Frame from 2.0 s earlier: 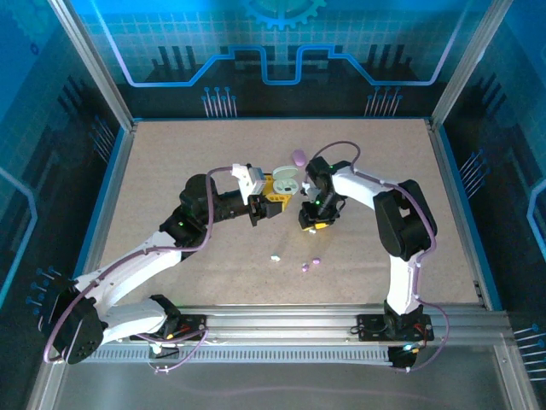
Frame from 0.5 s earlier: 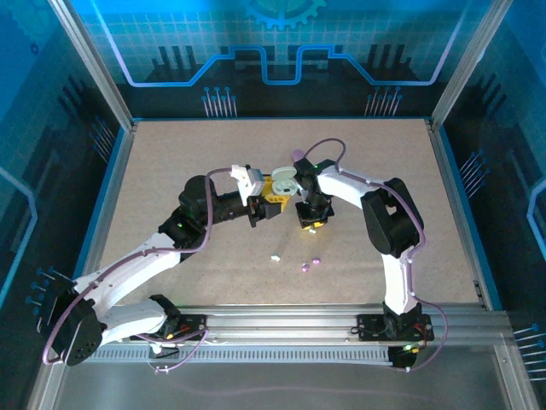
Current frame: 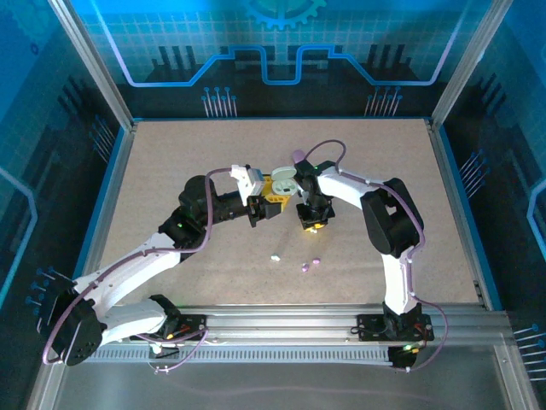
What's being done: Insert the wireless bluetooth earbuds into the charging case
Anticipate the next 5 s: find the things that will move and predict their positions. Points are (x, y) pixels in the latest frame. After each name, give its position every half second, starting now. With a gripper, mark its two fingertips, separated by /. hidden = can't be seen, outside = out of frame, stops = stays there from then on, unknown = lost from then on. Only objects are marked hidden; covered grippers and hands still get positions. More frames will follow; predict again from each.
mint green charging case: (284, 181) (284, 180) (276, 178) (272, 175) (272, 175) (273, 175) (274, 174) (277, 175) (279, 177) stops
mint green earbud: (313, 231) (314, 231) (310, 191) (304, 186) (303, 180) (298, 177) (289, 177) (279, 183) stops
robot's left gripper: (284, 184)/(289, 195) (283, 183)/(288, 194) (275, 181)/(281, 190) (270, 178)/(276, 187) (271, 178)/(277, 188) (273, 180)/(279, 190) (274, 178)/(280, 187) (277, 178)/(283, 187) stops
robot's right gripper: (309, 228)/(315, 227) (310, 228)/(315, 227) (307, 186)/(310, 188) (301, 178)/(301, 180) (303, 173)/(303, 176) (299, 166)/(299, 170) (290, 168)/(290, 172) (279, 176)/(280, 179) (278, 177)/(280, 179) (275, 178)/(278, 180) (273, 178)/(277, 179)

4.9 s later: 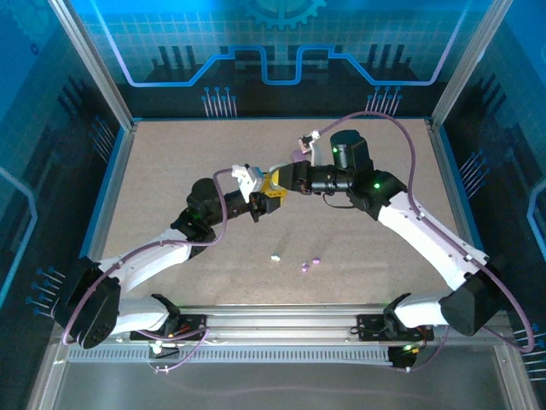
robot's right gripper: (273, 179)/(277, 180) (274, 177)/(277, 177) (274, 176)/(278, 176) (275, 179)/(280, 179) (279, 180)/(286, 180) (279, 182)/(286, 182) (283, 183)/(289, 183) (279, 183)/(288, 182) (280, 182)/(286, 181) stops

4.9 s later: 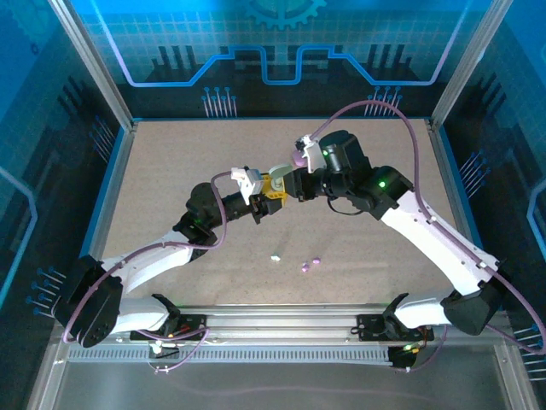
mint green charging case: (282, 179) (281, 179) (274, 174) (264, 170) (254, 168) stops
mint green earbud: (277, 184) (276, 184) (270, 179) (261, 176) (252, 174) (251, 173) (253, 173) stops
mint green earbud: (275, 257) (275, 257) (275, 257) (275, 257) (275, 257) (275, 258) (276, 259) (279, 256) (321, 240) (319, 243) (312, 247)
robot's left gripper: (282, 181)/(288, 191) (282, 181)/(288, 191) (277, 177)/(283, 187) (256, 167)/(265, 177) stops
robot's right gripper: (284, 182)/(289, 181) (283, 180)/(287, 179) (332, 172)/(340, 171) (300, 228)/(309, 228) (266, 245)/(276, 241) (267, 258)/(276, 254) (269, 262)/(275, 259) (276, 255)/(280, 253) (320, 235)/(325, 234) (315, 239)/(321, 238) (308, 244)/(316, 242)

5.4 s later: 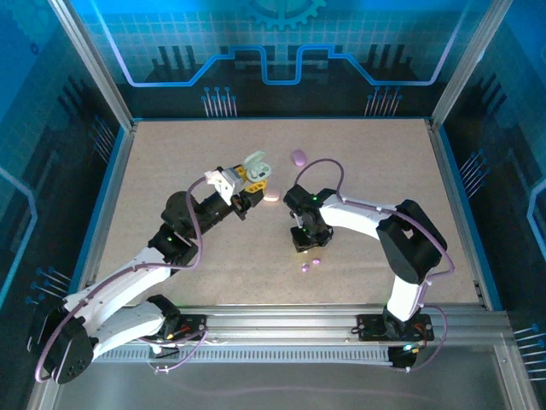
mint green earbud: (305, 250) (302, 249) (303, 250) (320, 243) (333, 237) (326, 238) stops
robot's right gripper: (302, 249)/(310, 246) (295, 246)/(306, 243) (296, 248)/(305, 247) (305, 241)/(310, 241) (329, 233)/(336, 233) (317, 234)/(326, 234) (318, 232)/(327, 232) (314, 239)/(325, 238) (318, 242)/(327, 241) stops

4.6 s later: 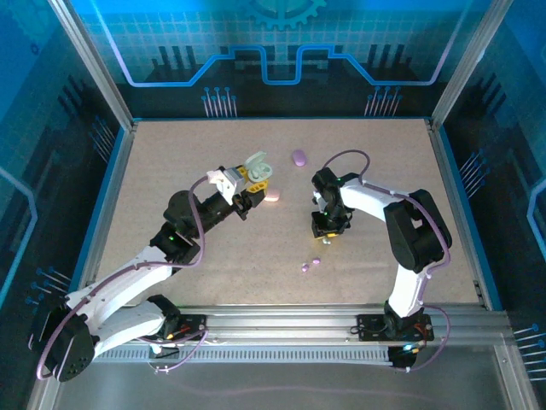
mint green charging case: (258, 168) (258, 168) (260, 170) (262, 171) (282, 189) (286, 189) stops
mint green earbud: (257, 174) (257, 174) (258, 176) (259, 177) (278, 194) (282, 194) stops
mint green earbud: (327, 241) (326, 241) hidden hidden hidden (293, 194) stops
robot's left gripper: (258, 170)/(266, 179) (258, 170)/(266, 179) (258, 170)/(266, 179) (261, 172)/(270, 182) (282, 189)/(287, 200) (287, 190)/(291, 202) (288, 191)/(291, 202) stops
robot's right gripper: (319, 236)/(327, 235) (321, 239)/(328, 238) (323, 240)/(329, 240) (319, 213)/(324, 213) (306, 184)/(309, 183) (295, 189)/(297, 189) (292, 188)/(295, 188) (291, 189)/(296, 188) (291, 190)/(297, 189) (301, 184)/(310, 182) (297, 164)/(307, 166)

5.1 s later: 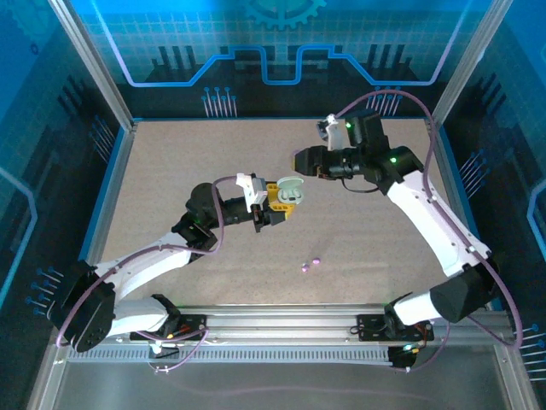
mint green charging case: (290, 190) (291, 196) (290, 194) (289, 192) (305, 187) (332, 208) (337, 212) stops
robot's left gripper: (291, 192)/(294, 204) (291, 192)/(294, 204) (291, 192)/(295, 203) (290, 189)/(294, 202) (287, 185)/(296, 208) (278, 178)/(290, 200) (272, 176)/(287, 197) (270, 176)/(286, 196) (259, 169)/(279, 185) (247, 173)/(267, 183) (244, 173)/(265, 183)
robot's right gripper: (293, 165)/(303, 167) (296, 183)/(306, 184) (292, 192)/(297, 195) (291, 196)/(293, 198) (300, 191)/(303, 194) (339, 210)/(342, 215) (334, 206)/(339, 212) (339, 206)/(350, 214) (304, 165)/(319, 166) (292, 165)/(308, 163) (293, 162)/(305, 159)

